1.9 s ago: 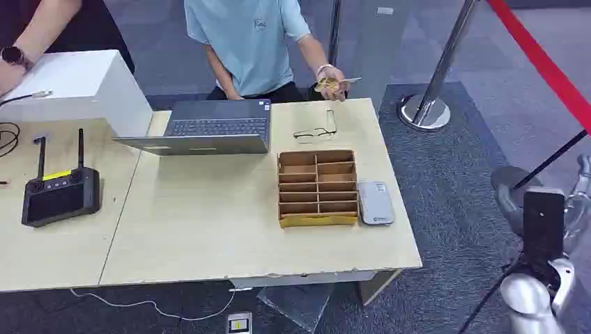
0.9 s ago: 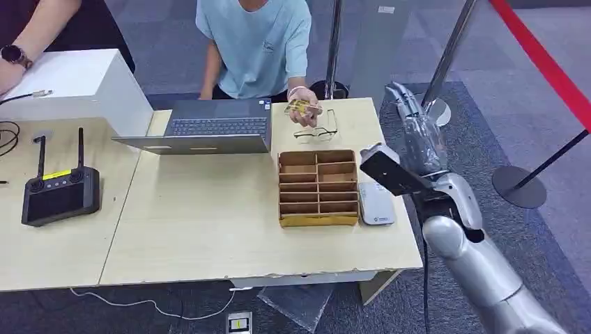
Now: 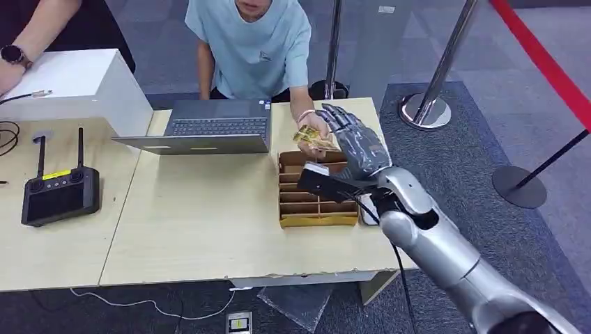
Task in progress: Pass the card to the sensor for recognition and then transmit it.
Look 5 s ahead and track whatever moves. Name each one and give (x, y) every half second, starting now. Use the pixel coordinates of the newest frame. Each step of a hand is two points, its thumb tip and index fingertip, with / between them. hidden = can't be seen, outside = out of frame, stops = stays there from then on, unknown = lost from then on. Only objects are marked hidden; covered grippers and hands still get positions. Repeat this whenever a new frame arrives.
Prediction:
yellow card: (323, 145) (327, 145) (330, 146) (332, 146) (331, 145) (330, 144) (332, 150) (338, 156) (349, 159) (368, 153) (389, 153)
robot hand: (329, 172)/(317, 112) (333, 176)/(327, 119) (337, 179)/(337, 127) (339, 180)/(340, 130) (335, 175)/(333, 129) (332, 171)/(326, 128) (333, 162)/(328, 145) (338, 161)/(334, 152) (348, 157)/(346, 148) (370, 150)/(368, 141) (390, 153)/(389, 144)
human hand on the right: (325, 137)/(322, 154) (328, 137)/(325, 154) (330, 137)/(327, 153) (331, 137)/(328, 153) (330, 137)/(327, 154) (329, 137)/(326, 155) (329, 141)/(325, 156) (325, 142)/(320, 163) (323, 149)/(324, 162) (319, 152)/(323, 162) (311, 125)/(319, 136)

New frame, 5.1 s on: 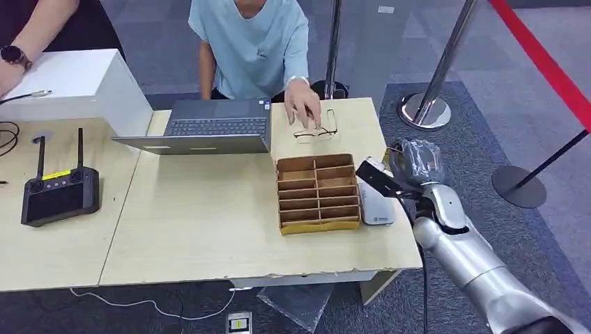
yellow card: (392, 154) (386, 175) (382, 185) (379, 186) (376, 177) (373, 167) (369, 152) (352, 117) (330, 97) (319, 95) (305, 99)
robot hand: (393, 155)/(392, 146) (380, 176)/(382, 167) (377, 185)/(377, 178) (376, 185)/(374, 179) (373, 176)/(370, 168) (370, 167)/(367, 158) (366, 152)/(363, 142) (349, 120)/(346, 108) (329, 101)/(327, 88) (318, 98)/(314, 87) (305, 102)/(298, 89)
human hand on the left: outside outside outside (219, 101)/(215, 108) (233, 98)/(228, 104) (247, 95)/(241, 101) (247, 95)/(243, 101) (243, 96)/(240, 102) stops
human hand on the right: (309, 115)/(318, 127) (265, 44)/(263, 37) (265, 67)/(257, 61) (270, 95)/(261, 94) (266, 94)/(259, 96) (261, 93)/(258, 99) (260, 92)/(262, 100) (278, 79)/(274, 94) (309, 88)/(313, 99) (311, 92)/(305, 103) (301, 96)/(295, 108)

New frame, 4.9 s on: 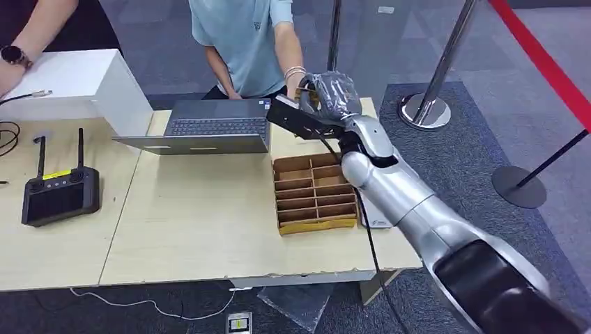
yellow card: (306, 97) (302, 107) (281, 87) (266, 73) (266, 70) (276, 109) (293, 177) (297, 191) stops
robot hand: (305, 100)/(299, 90) (304, 113)/(295, 85) (304, 123)/(299, 78) (324, 139)/(328, 84) (351, 152)/(356, 98) (361, 157)/(364, 105) (362, 161)/(365, 108) (353, 165)/(355, 113) (342, 171)/(342, 119) (329, 177)/(326, 126) (314, 185)/(309, 135)
human hand on the left: (242, 97)/(238, 102) (241, 97)/(238, 102) (244, 94)/(238, 99) (257, 80)/(255, 90) (265, 67)/(266, 76) (281, 86)/(284, 95) (309, 123)/(312, 136) (308, 149)/(309, 162) (301, 173)/(299, 185) (299, 168)/(293, 180) (301, 144)/(289, 158)
human hand on the right: (301, 95)/(295, 107) (301, 101)/(295, 112) (287, 84)/(281, 93) (272, 70)/(267, 79) (269, 68)/(263, 77) (277, 72)/(272, 80) (290, 80)/(288, 87) (294, 83)/(290, 89) (295, 84)/(289, 89) (295, 81)/(289, 86) (295, 77)/(288, 81)

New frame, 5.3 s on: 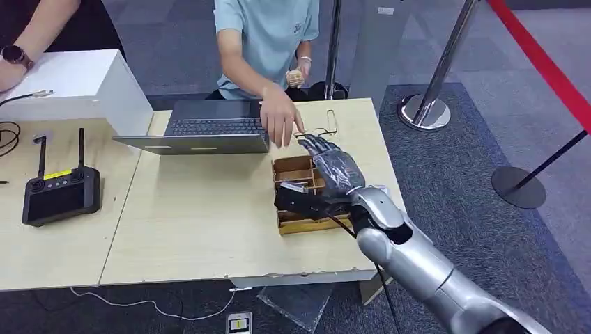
robot hand: (306, 189)/(298, 140) (292, 196)/(283, 150) (295, 194)/(286, 153) (299, 188)/(292, 152) (297, 181)/(289, 140) (294, 176)/(286, 134) (296, 186)/(289, 161) (296, 191)/(289, 172) (295, 196)/(288, 180) (296, 191)/(291, 176) (294, 183)/(287, 147)
human hand on the left: (302, 130)/(287, 145) (259, 63)/(260, 73) (252, 97)/(248, 102) stops
human hand on the right: (295, 74)/(287, 78) (269, 88)/(262, 93) (268, 99)/(264, 104) stops

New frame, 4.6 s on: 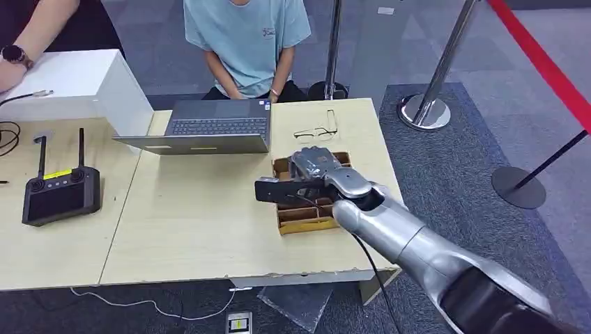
robot hand: (296, 190)/(292, 175) (294, 182)/(285, 140) (294, 184)/(285, 140) (296, 187)/(290, 150) (299, 191)/(294, 160) (300, 193)/(296, 168) (301, 193)/(298, 174) (301, 194)/(296, 169) (301, 194)/(296, 169) (301, 194)/(295, 169) (301, 194)/(297, 175)

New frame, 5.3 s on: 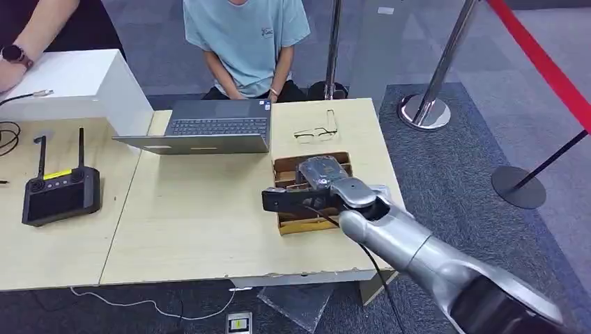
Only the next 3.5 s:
yellow card: (297, 191) (299, 192) (300, 192) (301, 193) (302, 179) (303, 164) (305, 149) (307, 137)
robot hand: (302, 196)/(298, 182) (303, 196)/(300, 184) (303, 196)/(301, 185) (304, 197)/(302, 187) (304, 183)/(302, 173) (305, 168)/(303, 158) (309, 151)/(305, 141) (312, 137)/(307, 127)
human hand on the left: (248, 97)/(245, 102) (248, 97)/(245, 102) (248, 97)/(245, 102) (248, 97)/(245, 102) (248, 97)/(245, 102) (250, 90)/(248, 98) (255, 73)/(257, 88) (259, 60)/(264, 79)

